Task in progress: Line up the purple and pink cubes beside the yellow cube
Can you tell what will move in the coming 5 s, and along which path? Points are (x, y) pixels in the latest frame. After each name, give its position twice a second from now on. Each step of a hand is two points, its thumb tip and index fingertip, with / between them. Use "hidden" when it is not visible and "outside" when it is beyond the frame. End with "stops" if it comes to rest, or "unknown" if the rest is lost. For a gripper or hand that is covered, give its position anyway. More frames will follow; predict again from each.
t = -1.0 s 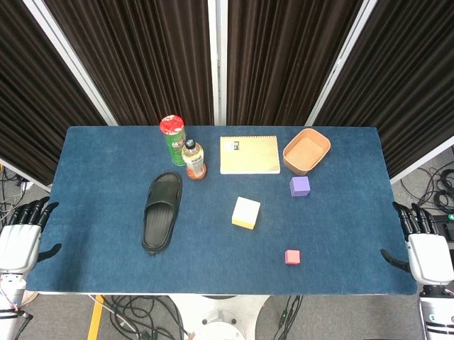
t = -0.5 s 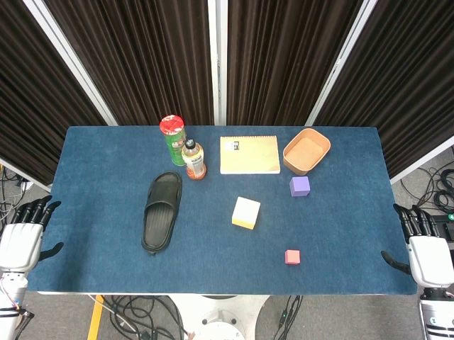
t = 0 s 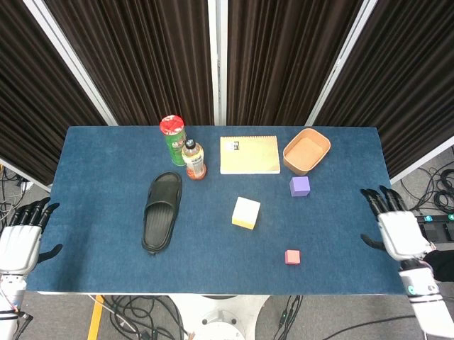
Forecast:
purple cube: (300, 186) (300, 186) (300, 186) (294, 191) (279, 201) (270, 217) (260, 212) stops
left robot hand: (62, 245)/(59, 204) (59, 248)/(55, 206) (58, 249)/(54, 208) (57, 250)/(53, 208) (57, 251)/(52, 209) (57, 253)/(52, 211) (55, 254)/(50, 212) (55, 255)/(50, 213) (55, 256)/(48, 214) (54, 255)/(48, 213) (56, 253)/(51, 211)
right robot hand: (362, 235)/(361, 190) (323, 204)/(316, 170) (306, 198)/(298, 168) (299, 201)/(291, 176) (286, 210)/(277, 186) (276, 225)/(270, 201) (265, 221)/(257, 196) (262, 220)/(255, 196) (261, 220)/(253, 195) (268, 219)/(257, 192) (294, 245)/(284, 220)

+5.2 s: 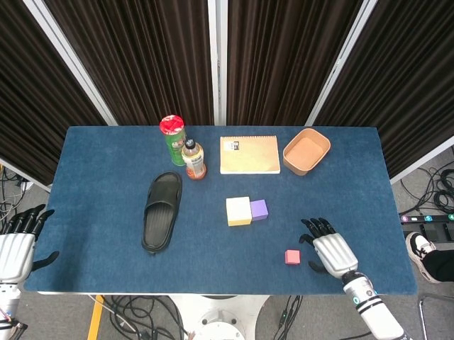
pink cube: (292, 257) (292, 257) (292, 257) (293, 235) (286, 209) (276, 206) (274, 207) (273, 207) (273, 207) (271, 208) (270, 209)
right robot hand: (309, 263)/(301, 240) (303, 266)/(295, 245) (297, 266)/(290, 246) (297, 243)/(291, 225) (290, 217)/(284, 198) (280, 213)/(273, 195) (277, 214)/(271, 196) (284, 209)/(276, 188) (285, 205)/(277, 183) (278, 206)/(268, 184) (284, 207)/(275, 183)

